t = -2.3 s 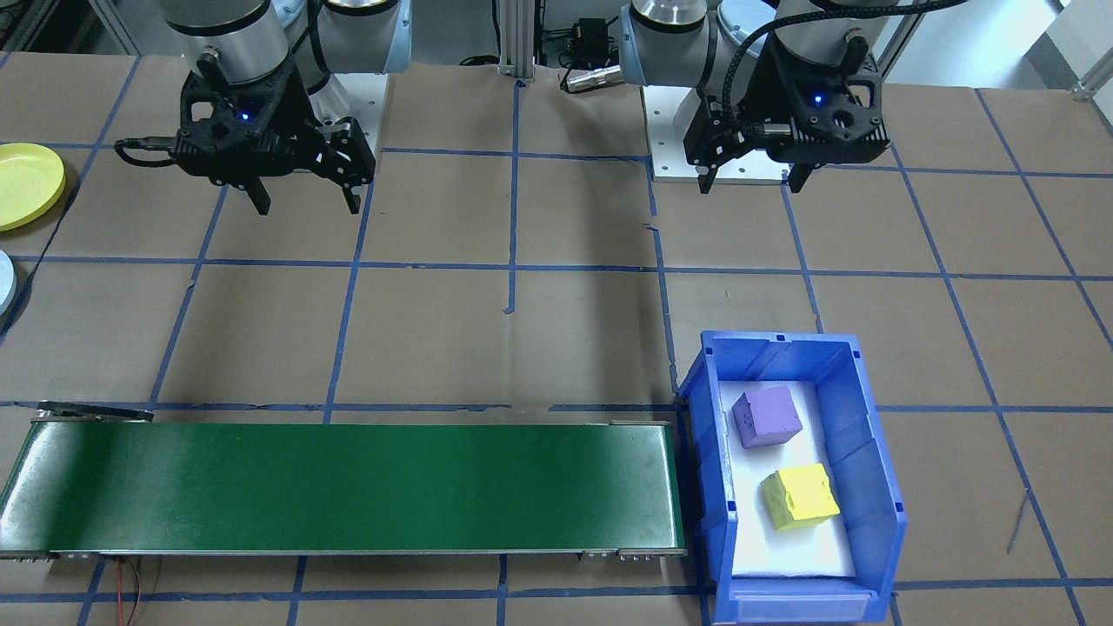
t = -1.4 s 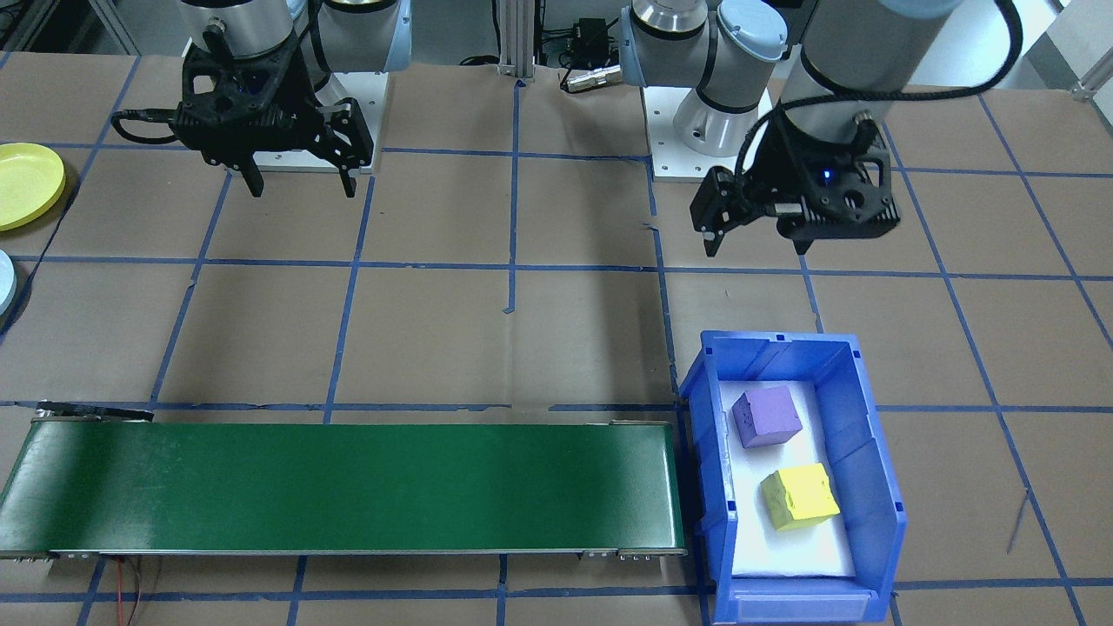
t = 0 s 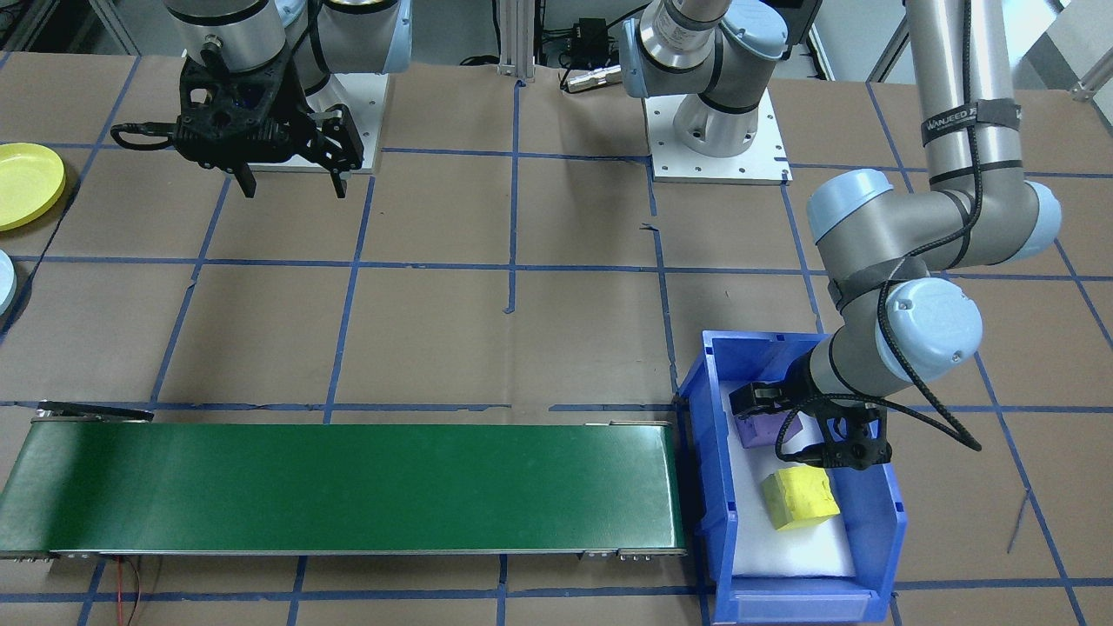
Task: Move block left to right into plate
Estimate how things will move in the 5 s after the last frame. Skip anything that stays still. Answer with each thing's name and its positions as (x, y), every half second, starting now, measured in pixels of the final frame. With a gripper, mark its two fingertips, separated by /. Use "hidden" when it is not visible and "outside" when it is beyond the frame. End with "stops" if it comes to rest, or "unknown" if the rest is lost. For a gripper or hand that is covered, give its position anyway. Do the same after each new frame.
purple block: (767, 417) (785, 421) (803, 424) (724, 442) (645, 459) (610, 464) (592, 463) (573, 463) (546, 463) (519, 463) (491, 463)
left gripper: (249, 197)/(341, 197) (230, 205)/(323, 208) (212, 214)/(306, 219) (211, 214)/(305, 219) (211, 214)/(305, 219) (227, 270)/(320, 273) (251, 350)/(343, 349) (273, 418)/(363, 415) (287, 422)/(372, 420) (300, 426)/(381, 426) (311, 429)/(389, 429)
right gripper: (736, 414)/(796, 409) (756, 416)/(817, 413) (777, 419)/(838, 417) (697, 440)/(758, 439) (616, 460)/(677, 460) (614, 433)/(681, 433) (644, 387)/(719, 386) (673, 342)/(756, 340) (699, 300)/(786, 297) (724, 259)/(816, 253) (745, 246)/(839, 240)

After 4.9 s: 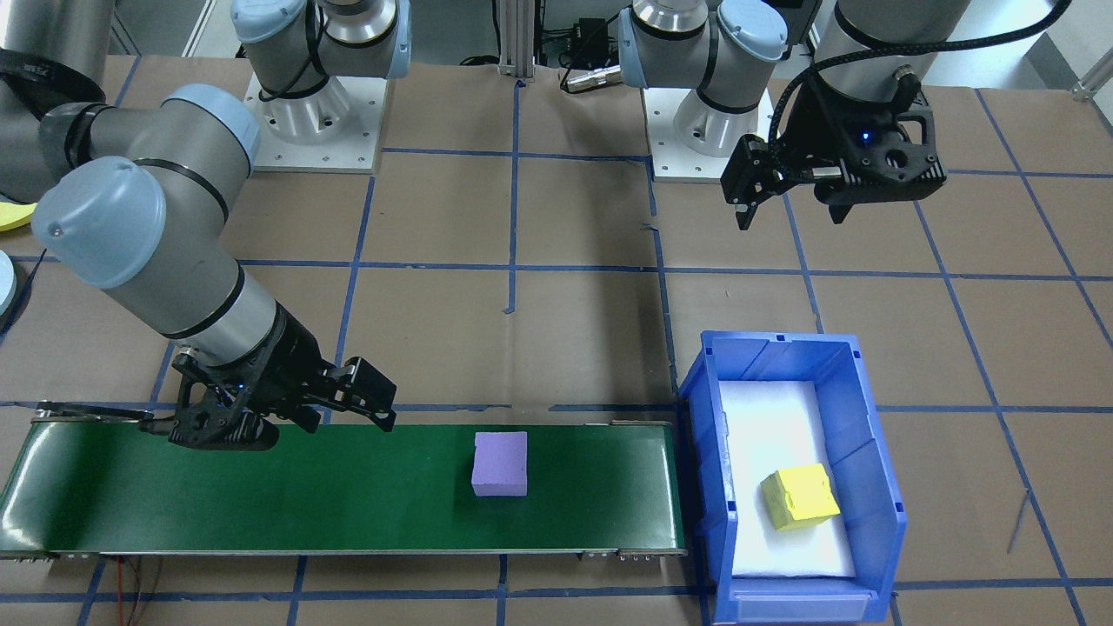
purple block: (499, 463) (471, 463) (444, 463) (417, 463) (391, 464) (365, 465) (339, 471) (161, 464) hidden hidden hidden
yellow block: (800, 496) (800, 496) (800, 496) (800, 496) (800, 496) (800, 496) (800, 496) (800, 496) (805, 498) (810, 500) (772, 497)
left gripper: (310, 429)/(388, 429) (314, 429)/(391, 429) (319, 429)/(395, 429) (322, 433)/(397, 433) (324, 441)/(398, 441) (322, 453)/(395, 453) (303, 482)/(370, 483) (121, 469)/(197, 462) outside outside outside
right gripper: (743, 230)/(838, 223) (753, 288)/(842, 283) (763, 347)/(845, 344) (766, 403)/(844, 400) (761, 454)/(837, 450) (757, 498)/(832, 493) (762, 501)/(833, 496) (762, 501)/(833, 497) (770, 501)/(838, 497) (779, 502)/(844, 497) (742, 498)/(807, 494)

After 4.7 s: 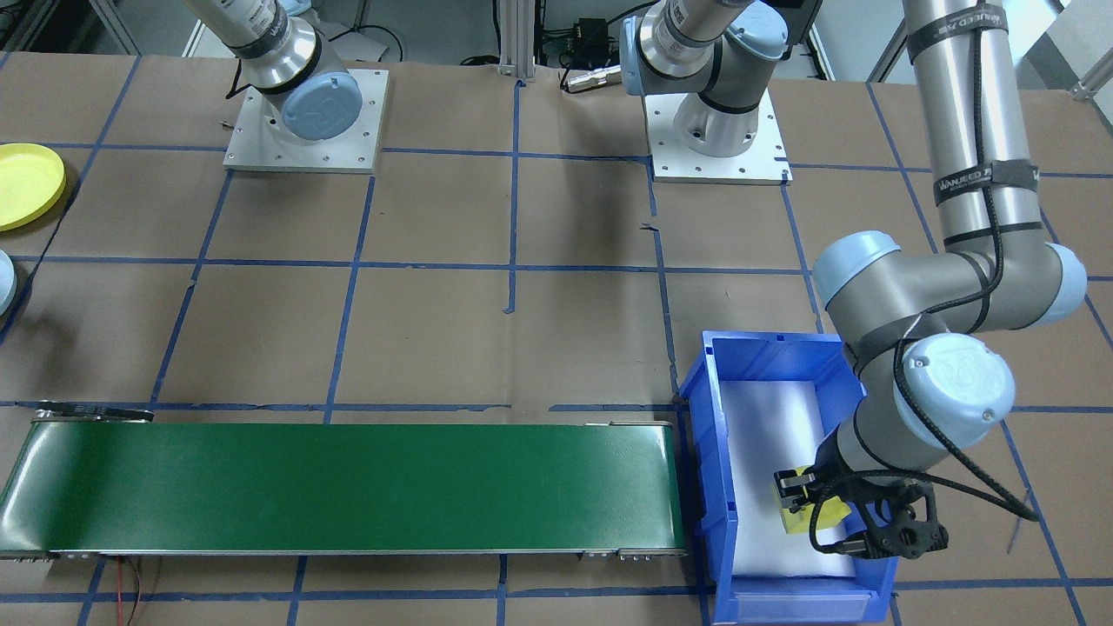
yellow block: (812, 501) (743, 494) (673, 487) (611, 482) (590, 482) (570, 482) (547, 482) (519, 482) (491, 482) (463, 482) (433, 483)
left gripper: outside outside outside (33, 394)/(125, 387) (93, 388)/(183, 384) (152, 383)/(240, 381) (204, 381)/(291, 380) (238, 386)/(322, 383) (272, 391)/(353, 385) (296, 415)/(373, 410) (315, 445)/(388, 442)
right gripper: (783, 503)/(847, 497) (712, 495)/(776, 492) (641, 488)/(706, 486) (590, 467)/(656, 468) (653, 368)/(729, 368) (717, 268)/(803, 269) (762, 195)/(855, 197) (761, 191)/(855, 193) (760, 187)/(854, 189) (758, 190)/(853, 192) (756, 195)/(851, 198)

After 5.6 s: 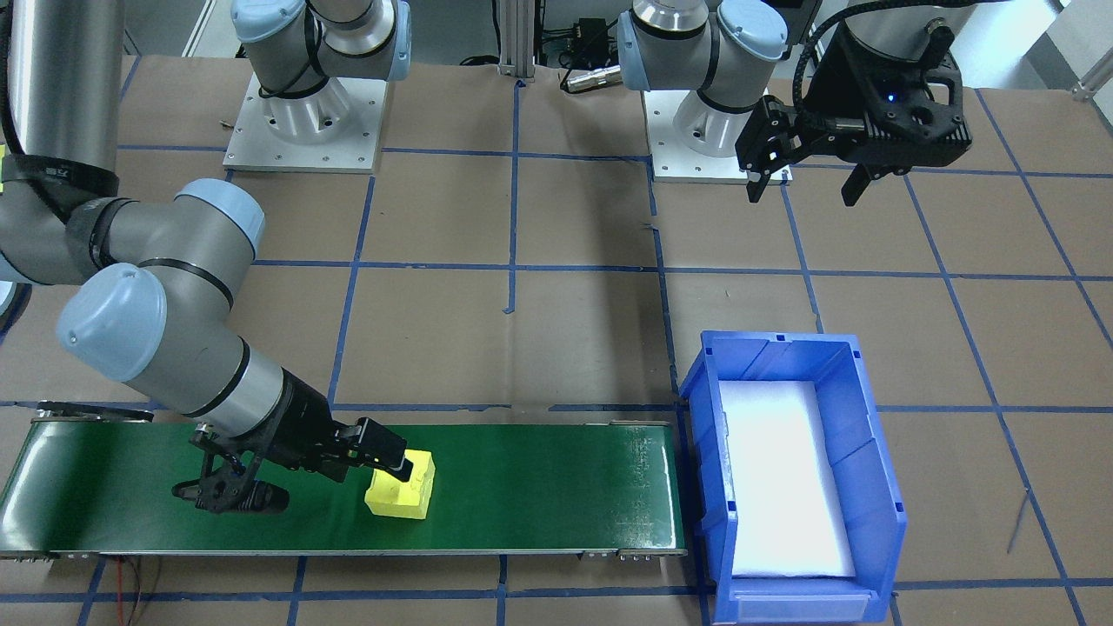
yellow block: (400, 483) (375, 486) (311, 483) (176, 466) hidden hidden hidden hidden (16, 174) hidden hidden
left gripper: (337, 480)/(405, 480) (328, 486)/(394, 489) (276, 484)/(343, 486) (139, 464)/(212, 457) outside outside outside outside outside outside outside

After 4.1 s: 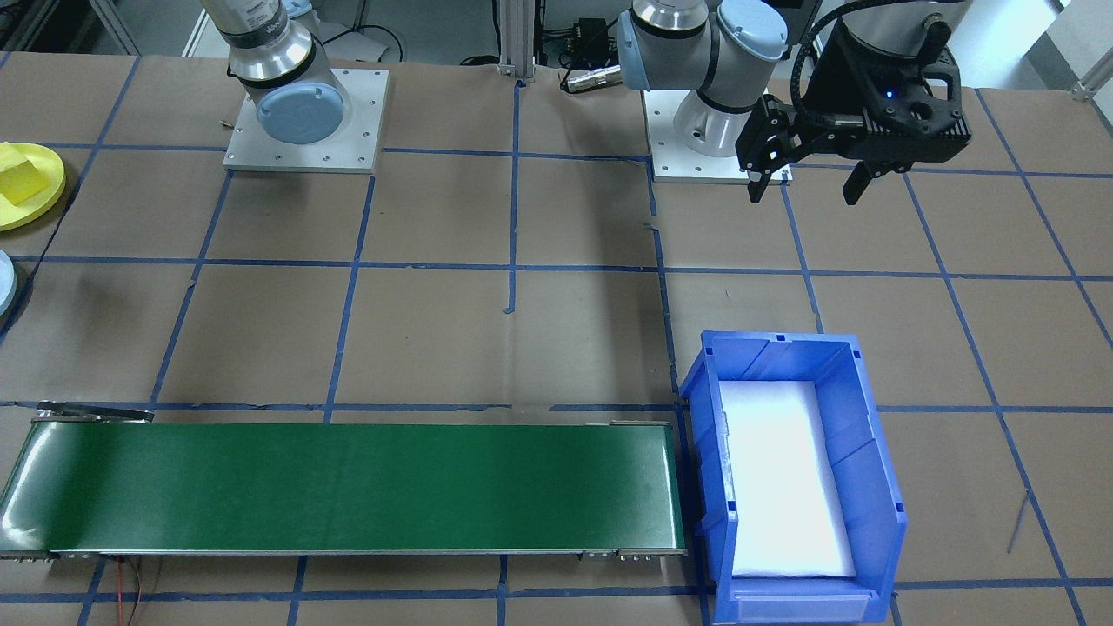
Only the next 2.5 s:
left gripper: outside outside outside (111, 291)/(206, 303) (200, 284)/(293, 293) (250, 280)/(343, 287)

